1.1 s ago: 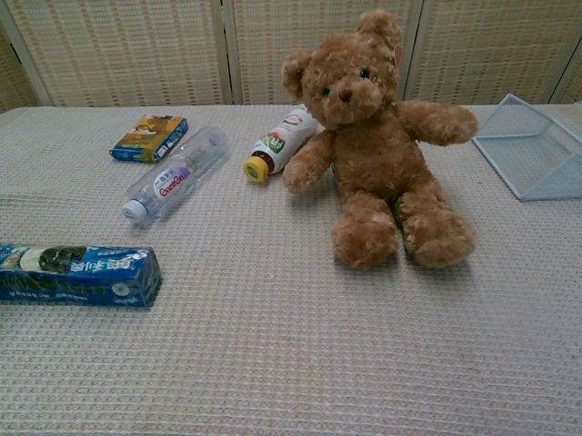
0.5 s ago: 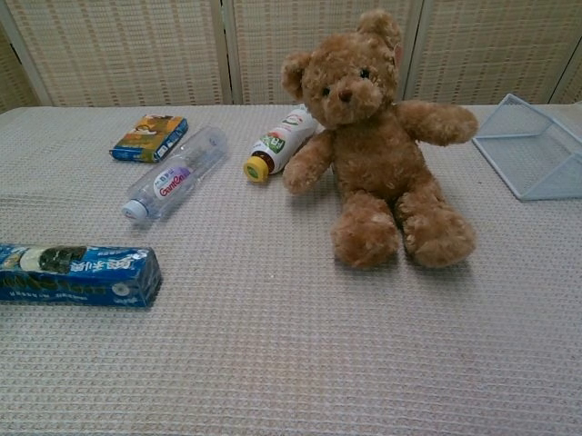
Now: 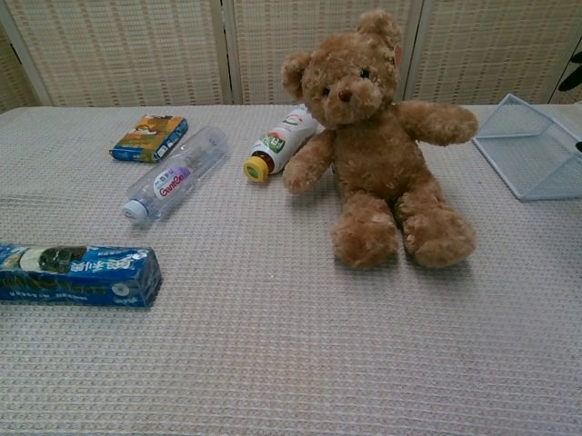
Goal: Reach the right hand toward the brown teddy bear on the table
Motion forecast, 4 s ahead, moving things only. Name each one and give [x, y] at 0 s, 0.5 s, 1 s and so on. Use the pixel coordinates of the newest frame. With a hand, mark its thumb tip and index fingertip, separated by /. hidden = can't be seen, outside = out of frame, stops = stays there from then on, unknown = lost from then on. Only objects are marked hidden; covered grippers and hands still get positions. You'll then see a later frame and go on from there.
right robot hand: [577, 145]/[560, 88] [495, 144]/[481, 101] [455, 144]/[445, 108] [448, 151]/[443, 116] [453, 149]/[449, 114] [457, 144]/[453, 110] [453, 151]/[450, 116] [454, 148]/[451, 112] [466, 161]/[456, 92]

